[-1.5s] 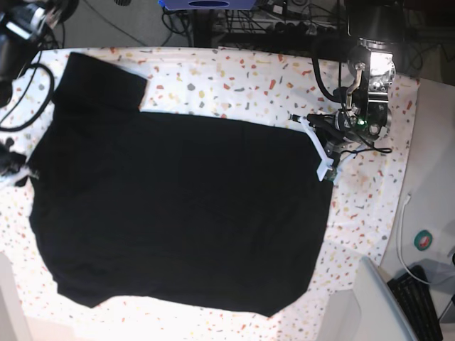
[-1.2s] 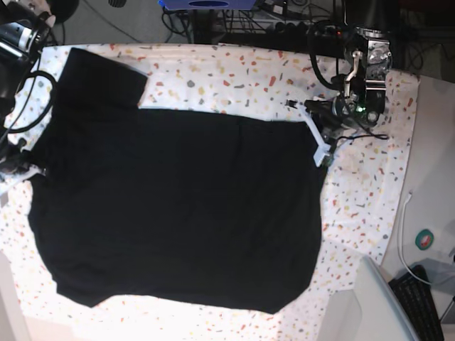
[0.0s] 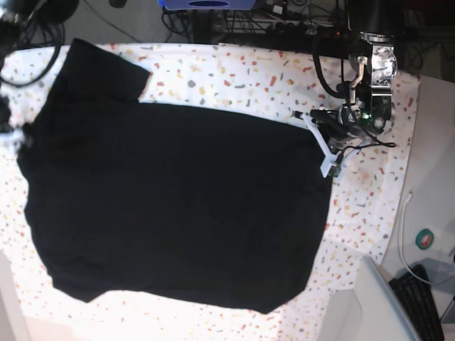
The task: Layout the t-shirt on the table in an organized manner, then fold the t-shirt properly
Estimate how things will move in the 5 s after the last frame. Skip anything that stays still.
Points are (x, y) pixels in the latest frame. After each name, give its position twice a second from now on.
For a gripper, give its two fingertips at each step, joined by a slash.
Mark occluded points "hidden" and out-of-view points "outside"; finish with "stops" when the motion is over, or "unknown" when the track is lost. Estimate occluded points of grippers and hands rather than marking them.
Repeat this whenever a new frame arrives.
black t-shirt: (169, 192) (171, 191) (172, 190) (178, 190) (184, 194) (185, 205) (186, 211) stops
robot's left gripper: (316, 140)/(315, 140) (315, 136)/(314, 135) (315, 136)/(314, 135) (341, 138)/(340, 138) (328, 152)/(328, 152) (324, 166)/(324, 166) (328, 178)/(327, 178) (327, 183)/(326, 183) (366, 190)/(331, 206) (380, 140)/(354, 162) (365, 139)/(339, 161)
robot's right gripper: (24, 157)/(7, 141) (56, 107)/(38, 93) (66, 96)/(64, 96) (56, 107)/(55, 107) (60, 153)/(59, 152) (63, 181)/(63, 181) (65, 194)/(64, 193) (66, 193)/(65, 193) (64, 214)/(47, 208) (50, 155)/(36, 136) (42, 158)/(36, 136)

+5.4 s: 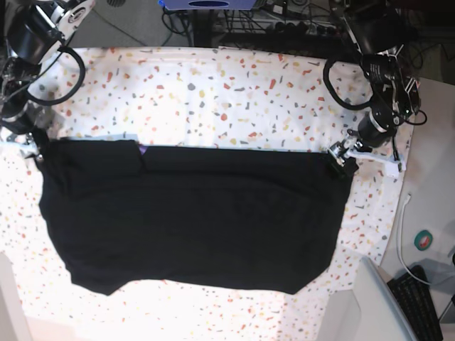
black t-shirt: (186, 212) (186, 212) (198, 185) (204, 153) (206, 140) (206, 139) (206, 139) (206, 138) (206, 138) (207, 137) (211, 136)
robot's left gripper: (357, 150)/(332, 173) (339, 164)/(331, 172) (352, 136)/(351, 137) (367, 97)/(366, 97) (368, 97)/(367, 97) (404, 85)/(384, 105) (418, 127)/(406, 137) (411, 137)/(411, 137) (389, 140)/(389, 140) (367, 159)/(367, 159) (368, 161)/(368, 161)
robot's right gripper: (44, 157)/(39, 142) (47, 159)/(42, 146) (40, 136)/(40, 135) (41, 89)/(40, 88) (45, 83)/(44, 82) (22, 102)/(13, 87) (54, 194)/(39, 186) (63, 189)/(48, 182) (59, 184)/(58, 184) (63, 174)/(62, 174) (103, 141)/(92, 137)

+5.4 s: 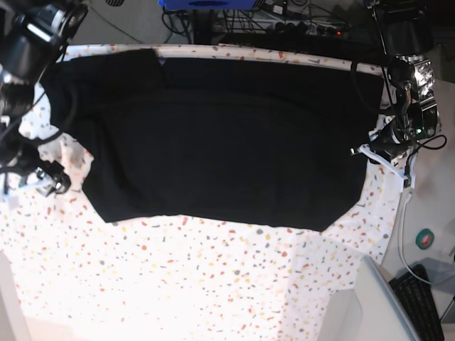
robot's left gripper: (372, 160)/(372, 160) (384, 160)/(384, 160) (385, 159)/(385, 160) (390, 175)/(381, 178) (377, 204)/(345, 215) (343, 208)/(342, 208) (352, 192)/(350, 192) (342, 173)/(331, 168) (354, 188)/(325, 177) (377, 178)/(353, 176) (355, 188)/(333, 185)
robot's right gripper: (63, 192)/(50, 180) (77, 191)/(67, 176) (92, 195)/(81, 182) (73, 202)/(73, 202) (81, 211)/(81, 211) (81, 205)/(81, 205) (81, 204)/(81, 204) (81, 204)/(81, 204) (81, 204)/(81, 203) (82, 203)/(81, 203) (81, 198)/(81, 198)

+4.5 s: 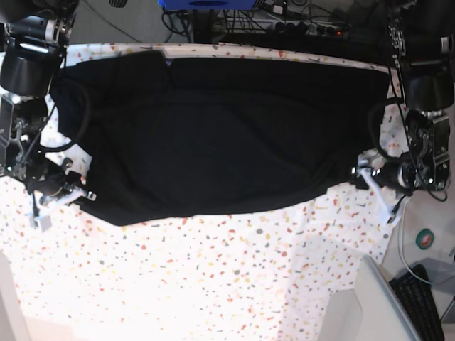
robot's left gripper: (371, 181)/(348, 178) (354, 188)/(333, 185) (409, 222)/(386, 228) (322, 196)/(322, 196) (315, 167)/(314, 167) (310, 144)/(310, 144) (352, 214)/(352, 214) (337, 204)/(337, 204) (351, 166)/(351, 166) (361, 157)/(361, 157) (386, 192)/(384, 192)
robot's right gripper: (82, 203)/(81, 203) (81, 198)/(81, 198) (79, 197)/(78, 197) (77, 198)/(76, 198) (77, 195)/(76, 194) (72, 193)/(72, 193) stops

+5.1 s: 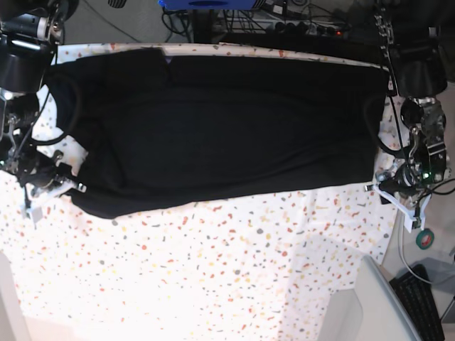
black t-shirt: (211, 125) (211, 126) (213, 128) (213, 132) (213, 139) (213, 144) (213, 140) (214, 128) (214, 119) (215, 114) (215, 112)
robot's left gripper: (397, 194)/(381, 197) (388, 178)/(356, 182) (380, 179)/(349, 185) (359, 208)/(358, 208) (365, 237)/(364, 237) (366, 222)/(365, 222) (365, 210)/(364, 210) (374, 197)/(373, 197) (371, 165)/(370, 164) (378, 167)/(377, 167) (375, 140)/(374, 140)
robot's right gripper: (72, 194)/(71, 194) (72, 194)/(72, 194) (72, 194)/(72, 194) (73, 197)/(73, 197) (62, 229)/(61, 229) (72, 220)/(71, 220) (68, 215)/(67, 215) (60, 184)/(60, 184) (64, 160)/(64, 160) (52, 150)/(51, 150) (69, 131)/(68, 130)

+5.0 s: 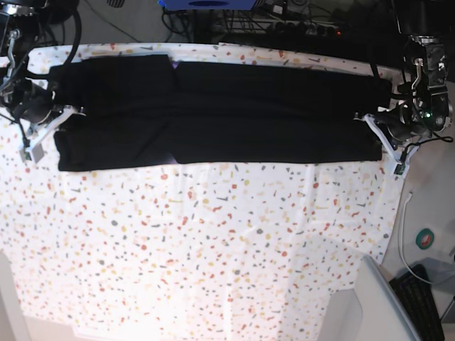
black t-shirt: (215, 112) (220, 109) (222, 109) (222, 109) (222, 109) (217, 117) (209, 125) (205, 121) (205, 116) (206, 117) (195, 133)
robot's left gripper: (375, 140)/(374, 140) (376, 142)/(375, 142) (380, 137)/(378, 137) (413, 142)/(388, 139) (399, 142)/(398, 142) (367, 123)/(367, 123) (351, 150)/(351, 150) (349, 137)/(349, 137) (365, 125)/(365, 124) (362, 109)/(362, 109) (341, 135)/(341, 135)
robot's right gripper: (69, 131)/(68, 130) (73, 121)/(73, 121) (74, 117)/(74, 117) (75, 120)/(65, 116) (47, 153)/(38, 148) (82, 161)/(82, 161) (55, 157)/(55, 157) (51, 169)/(51, 169) (62, 169)/(62, 169) (65, 127)/(65, 127) (48, 143)/(48, 143)

